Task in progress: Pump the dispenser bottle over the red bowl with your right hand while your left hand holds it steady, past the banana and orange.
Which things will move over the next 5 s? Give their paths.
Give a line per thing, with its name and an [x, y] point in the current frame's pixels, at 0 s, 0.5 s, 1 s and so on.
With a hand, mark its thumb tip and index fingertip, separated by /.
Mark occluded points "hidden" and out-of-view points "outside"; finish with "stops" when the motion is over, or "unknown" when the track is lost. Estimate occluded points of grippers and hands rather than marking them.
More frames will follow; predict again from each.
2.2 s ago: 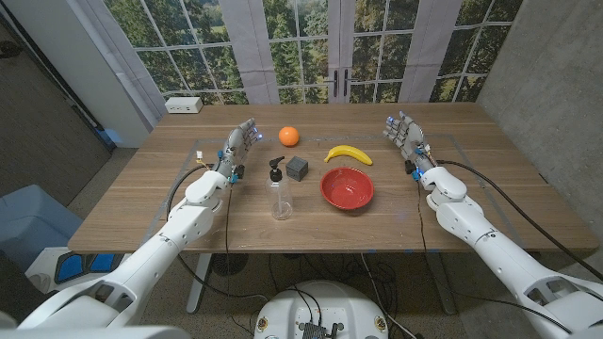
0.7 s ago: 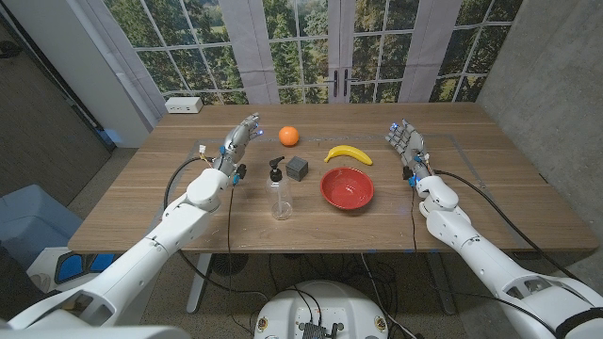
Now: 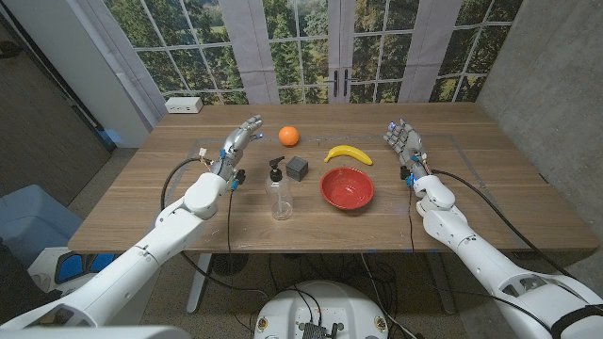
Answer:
left robot hand: [261, 136]/[259, 116] [260, 140]/[259, 120] [260, 146]/[259, 127] [261, 152]/[260, 133] [261, 158]/[261, 139] [262, 165]/[262, 145] [263, 172]/[263, 151] [265, 178]/[263, 157] [266, 184]/[264, 163] [267, 188]/[264, 167] [272, 186]/[264, 169]

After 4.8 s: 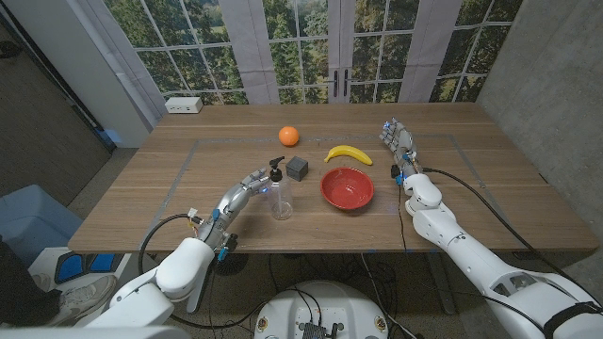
clear pump dispenser bottle: [279, 192] [279, 192] [280, 191] [286, 187] [288, 184] [287, 185] [284, 186] [282, 181] [282, 177] [279, 174] [276, 171]
left robot hand: [269, 189]/[265, 169] [277, 185]/[264, 169] [285, 189]/[269, 166] [292, 188]/[280, 166] [293, 184]/[282, 169] [292, 185]/[281, 171] [290, 186]/[280, 172] [288, 180]/[278, 168] [286, 176]/[276, 163] [285, 174]/[274, 161] [282, 170]/[271, 157]

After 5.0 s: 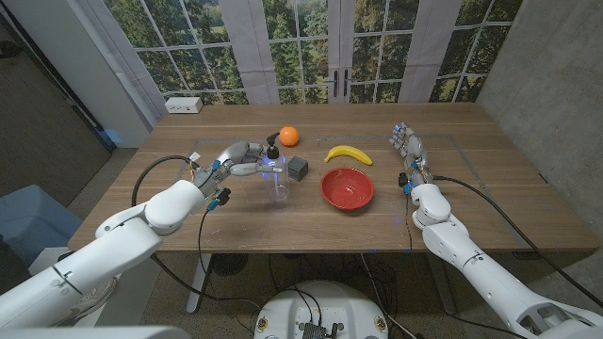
clear pump dispenser bottle: [276, 171] [277, 171] [284, 169] [290, 168] [296, 168] [298, 168] [299, 169] [301, 170] stops
left robot hand: [282, 170]/[271, 157] [284, 169]/[274, 156] [290, 169]/[281, 153] [296, 168]/[289, 153] [302, 168]/[295, 153] [305, 168]/[299, 153] [307, 169]/[303, 153] [310, 171]/[308, 153] [313, 172]/[312, 153] stops

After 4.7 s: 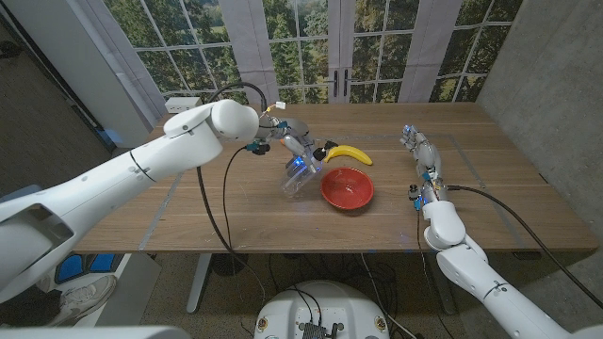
right robot hand: [400, 140]/[407, 127] [399, 133]/[403, 120] [395, 126]/[398, 113] [389, 121]/[390, 108] [381, 118]/[381, 105] [372, 117]/[371, 105] [361, 118]/[358, 107] [350, 119]/[348, 107] [340, 119]/[338, 110] [330, 120]/[330, 113] [321, 124]/[322, 116]

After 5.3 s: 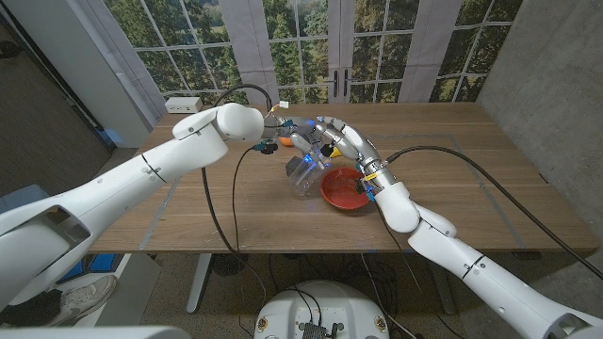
right robot hand: [316, 126]/[318, 118] [310, 129]/[313, 122] [307, 130]/[310, 122] [313, 126]/[317, 117] [321, 122]/[326, 111] [330, 118]/[335, 105] [325, 120]/[329, 108] [316, 123]/[320, 113] [308, 127]/[311, 118] [309, 127]/[312, 118] [313, 126]/[315, 117]

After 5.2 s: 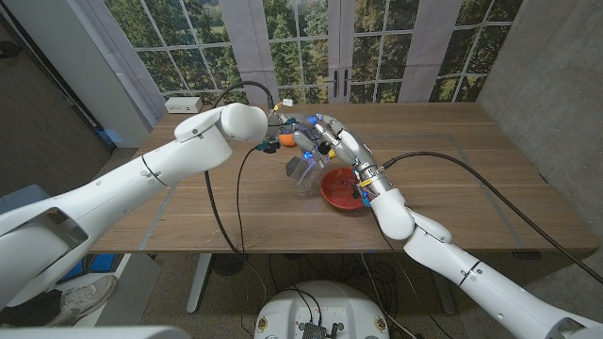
clear pump dispenser bottle: [310, 169] [310, 169] [311, 169] [312, 169] [313, 168] [307, 168] [300, 169] [293, 171] [285, 173] stops
left robot hand: [322, 167]/[318, 150] [322, 167]/[318, 150] [323, 168]/[318, 150] [323, 169]/[318, 151] [324, 168]/[316, 151] [318, 167]/[308, 151] [311, 166]/[300, 152] [303, 166]/[290, 154] [295, 168]/[280, 158] [291, 168]/[277, 159] [289, 168]/[275, 159]
right robot hand: [316, 125]/[318, 116] [330, 118]/[330, 109] [341, 117]/[341, 106] [351, 117]/[351, 104] [359, 117]/[363, 103] [369, 119]/[374, 105] [379, 121]/[385, 108] [386, 123]/[394, 110] [390, 124]/[397, 111] stops

